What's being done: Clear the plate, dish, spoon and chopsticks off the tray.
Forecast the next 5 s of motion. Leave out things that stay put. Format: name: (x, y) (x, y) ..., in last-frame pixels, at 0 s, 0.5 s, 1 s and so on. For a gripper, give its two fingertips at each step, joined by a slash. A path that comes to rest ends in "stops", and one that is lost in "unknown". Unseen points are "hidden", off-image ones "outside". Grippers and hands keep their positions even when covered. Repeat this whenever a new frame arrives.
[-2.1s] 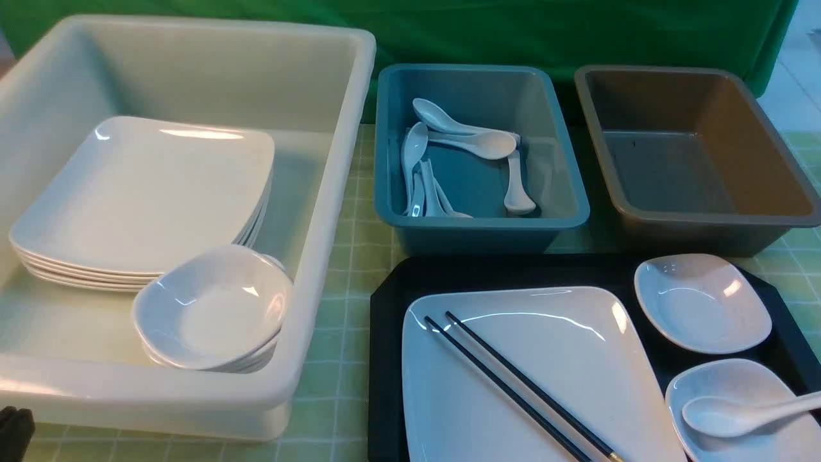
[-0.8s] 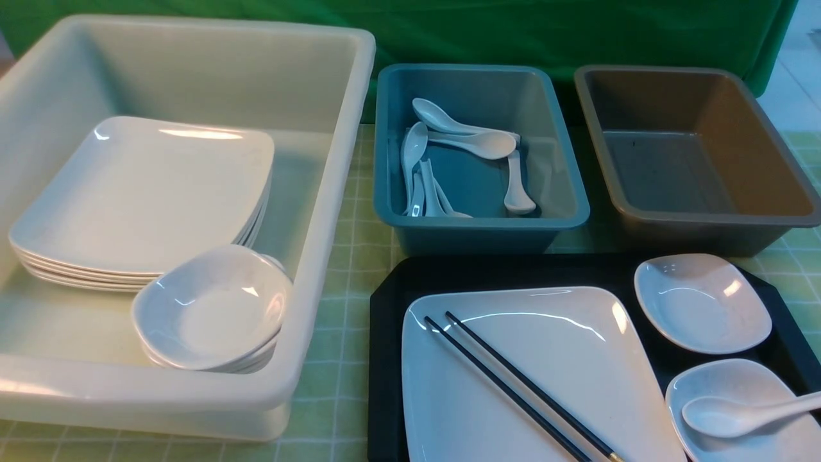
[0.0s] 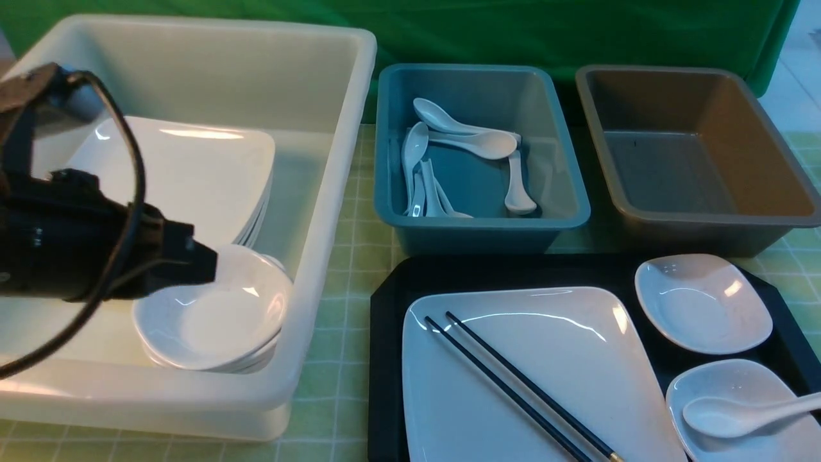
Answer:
pair of black chopsticks: (529, 393) (529, 393) (529, 393) (534, 394) (596, 229) (666, 100) (668, 137) (653, 181) (655, 187) stops
robot's left gripper: (205, 261)/(205, 261) (364, 307)/(364, 307) (341, 379)/(341, 379) (360, 380)/(360, 380) (421, 242)/(421, 242) (465, 225)/(465, 225) (523, 146)/(523, 146) (497, 210)/(497, 210) (484, 333)/(484, 333) (478, 360)/(478, 360) (561, 374)/(561, 374)
robot's right gripper: outside (627, 354)/(638, 346) (513, 434)/(554, 392) (544, 429)/(551, 421) (574, 267)/(583, 261) (671, 88)/(680, 86) (672, 91)/(686, 89) (736, 85)/(739, 84) (739, 385)/(747, 363) (737, 436)/(746, 389) (745, 442)/(747, 423)

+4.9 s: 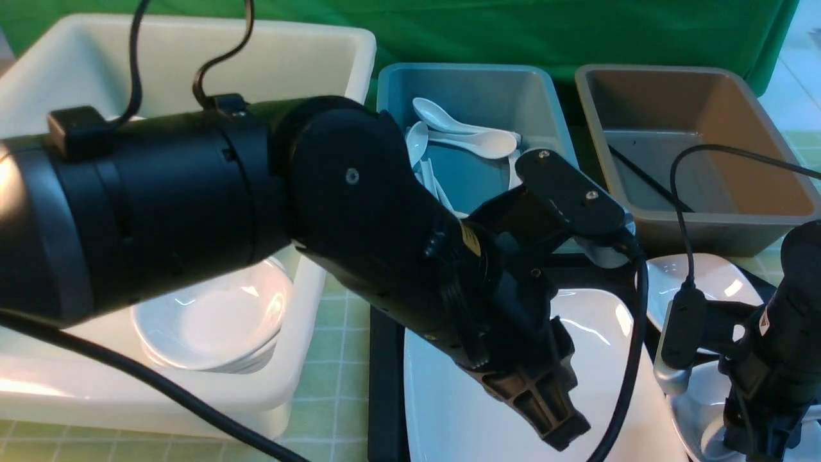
white soup spoon: (757, 429) (729, 280) (618, 125) (536, 86) (509, 125) (483, 165) (477, 173) stops
small white dish: (745, 418) (745, 418) (745, 418) (745, 418) (745, 418) (745, 418) (745, 418) (745, 418) (780, 409) (570, 110) (431, 183)
robot's left gripper: (567, 380)/(567, 380) (480, 287)/(480, 287) (382, 28)/(382, 28) (374, 136)/(374, 136) (360, 220)/(360, 220) (356, 292)/(356, 292) (525, 331)/(525, 331) (508, 329)/(508, 329) (484, 309)/(484, 309) (269, 129)/(269, 129) outside
robot's right gripper: (739, 445)/(743, 412) (751, 388)/(755, 376) outside (505, 89)/(535, 93) (668, 181)/(671, 179) outside/(754, 447) outside/(757, 442) outside/(749, 460) (773, 457)/(775, 454) (579, 145)/(581, 143) (191, 192)/(194, 189)

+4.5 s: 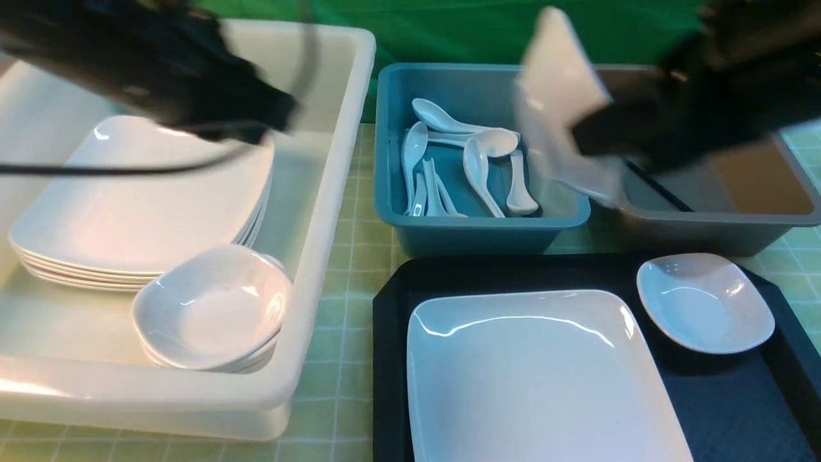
small white dish: (570, 110) (431, 183) (293, 256) (210, 297) stops
small white dish: (706, 303) (706, 303) (706, 303) (706, 303) (706, 303) (706, 302) (707, 296) (662, 157) (235, 163) (216, 256) (209, 294)
robot's left gripper: (269, 129)/(269, 129) outside outside (79, 155)/(79, 155) (461, 314)/(461, 314) (530, 350)/(530, 350) (533, 343)/(533, 343) (431, 183)/(431, 183) outside outside (99, 155)/(99, 155)
robot's right gripper: (579, 145)/(581, 143) (191, 192)/(194, 189) (206, 298)/(229, 271) (308, 139)/(339, 102) (736, 337)/(770, 305) (687, 369)/(714, 329) (681, 347)/(686, 337) (646, 196)/(648, 194) (235, 197)/(237, 194) (175, 305)/(208, 269) (504, 61)/(507, 58)

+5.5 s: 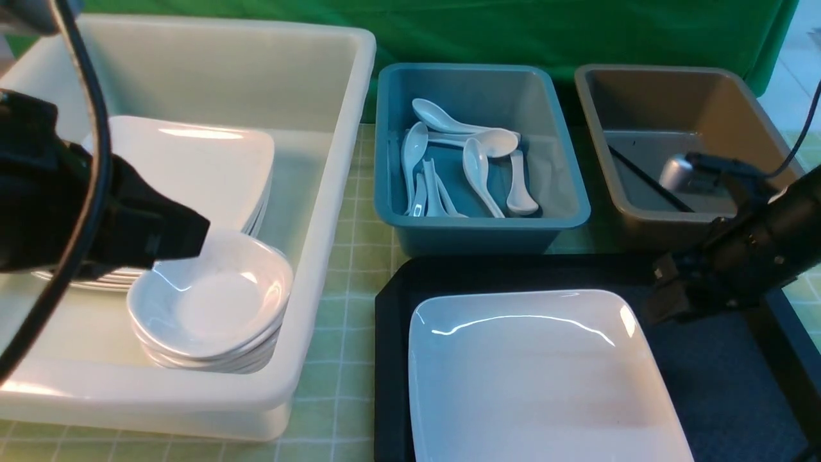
large white square plate: (543, 391) (543, 391) (556, 331) (569, 271) (502, 212) (312, 156) (123, 100) (128, 126) (155, 136) (150, 182) (149, 191)
robot's left gripper: (192, 229)/(192, 229) (382, 270)/(382, 270) (408, 297)/(408, 297) (267, 235)/(267, 235) (95, 180)/(95, 180) (10, 134)/(10, 134) outside outside outside outside (48, 141)/(48, 141)
robot's right gripper: (646, 314)/(670, 315) (596, 320)/(630, 321) (598, 323)/(609, 322) (650, 215)/(652, 214) outside outside outside (232, 37)/(234, 37) (241, 55)/(245, 55) (230, 60)/(264, 61) (408, 23)/(409, 22)

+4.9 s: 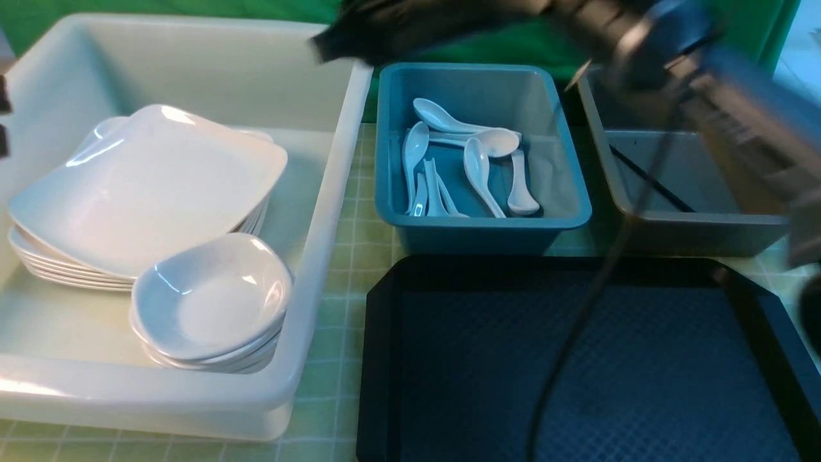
robot's left gripper: outside (236, 128)/(236, 128) (295, 177)/(295, 177) (272, 155)/(272, 155) (272, 34)/(272, 34) outside (54, 335)/(54, 335) (55, 356)/(55, 356) (34, 350)/(34, 350) (17, 420)/(17, 420) (18, 422)/(18, 422)
robot's right gripper: (338, 45)/(340, 44) outside (769, 47)/(770, 47) (769, 46)/(771, 45) (793, 47)/(795, 46) outside outside outside outside outside outside

